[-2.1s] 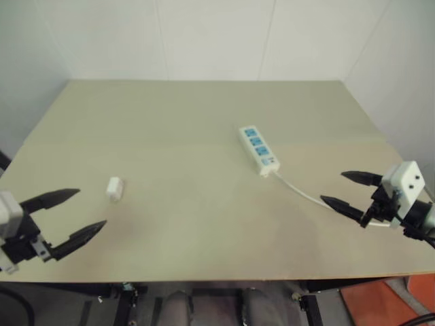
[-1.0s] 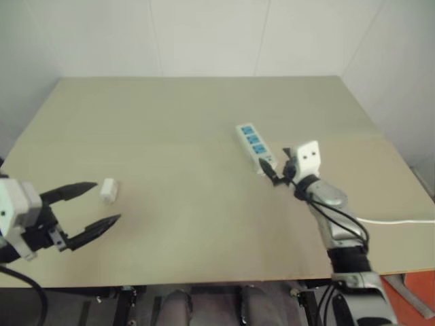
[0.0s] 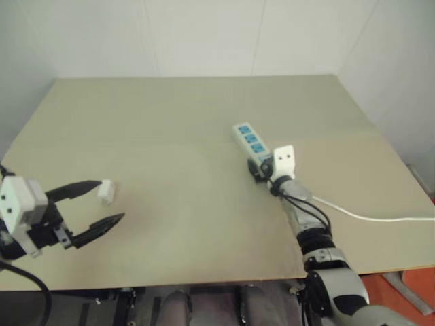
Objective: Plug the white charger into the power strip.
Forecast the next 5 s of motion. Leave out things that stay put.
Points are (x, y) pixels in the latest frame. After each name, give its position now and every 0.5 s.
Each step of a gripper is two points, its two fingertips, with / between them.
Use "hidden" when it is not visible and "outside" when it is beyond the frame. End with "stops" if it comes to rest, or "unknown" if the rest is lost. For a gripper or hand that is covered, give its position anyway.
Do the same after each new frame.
white power strip with blue sockets: (253, 148) (248, 148) (221, 185) (213, 211) (210, 213) (208, 214) stops
left gripper: (103, 182)/(125, 213) (104, 181)/(127, 212) (101, 178)/(123, 209) (87, 176)/(111, 204) (82, 156)/(99, 172) (100, 140)/(92, 142) (106, 166)/(77, 168) (114, 182)/(81, 188) (120, 186)/(86, 192) (126, 185)/(91, 191) (127, 182)/(97, 188)
right gripper: (271, 153)/(248, 160) (264, 156)/(243, 161) (247, 181)/(230, 202) (237, 198)/(231, 225) (232, 198)/(229, 226) (231, 199)/(226, 227) (230, 200)/(225, 228) (229, 202)/(223, 229) stops

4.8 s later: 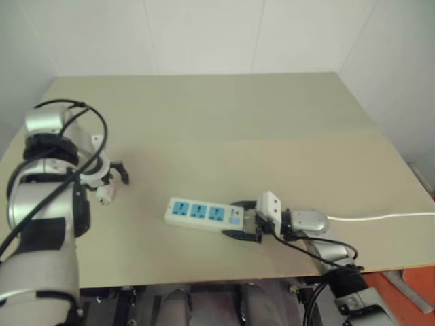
white charger: (105, 192) (112, 188) (131, 174) (178, 151) (220, 143) (223, 170) (226, 197) (223, 201) (220, 206) (220, 207) (219, 209)
left gripper: (128, 183)/(93, 191) (127, 180)/(103, 185) (140, 165)/(125, 168) (187, 139)/(183, 145) (229, 130)/(232, 139) (234, 159)/(234, 169) (239, 189)/(235, 200) (234, 192)/(232, 203) (232, 196)/(230, 207) (231, 198)/(229, 209) (230, 200)/(228, 211)

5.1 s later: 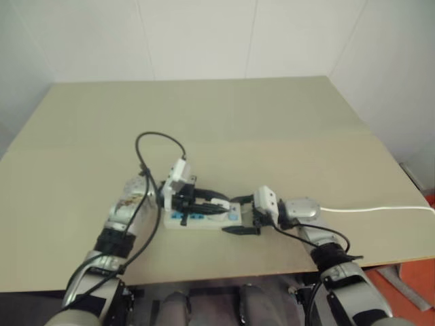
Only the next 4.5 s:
white power strip with blue sockets: (203, 216) (203, 216) (202, 216) (202, 217) (202, 217) (201, 217) (202, 217) (204, 217) (209, 215) (211, 214)
left gripper: (230, 200)/(229, 211) (230, 200)/(228, 211) (225, 200)/(224, 211) (223, 202)/(222, 214) (224, 204)/(223, 215) (222, 204)/(222, 215) (217, 202)/(216, 232) (199, 188)/(196, 219) (160, 181)/(158, 213) (151, 195)/(150, 229)
right gripper: (228, 201)/(222, 229) (228, 201)/(221, 229) (226, 201)/(221, 230) (225, 202)/(220, 230) (225, 202)/(220, 230) (224, 202)/(220, 231) (225, 202)/(220, 231) (226, 202)/(223, 232) (275, 188)/(270, 217) (302, 194)/(295, 224)

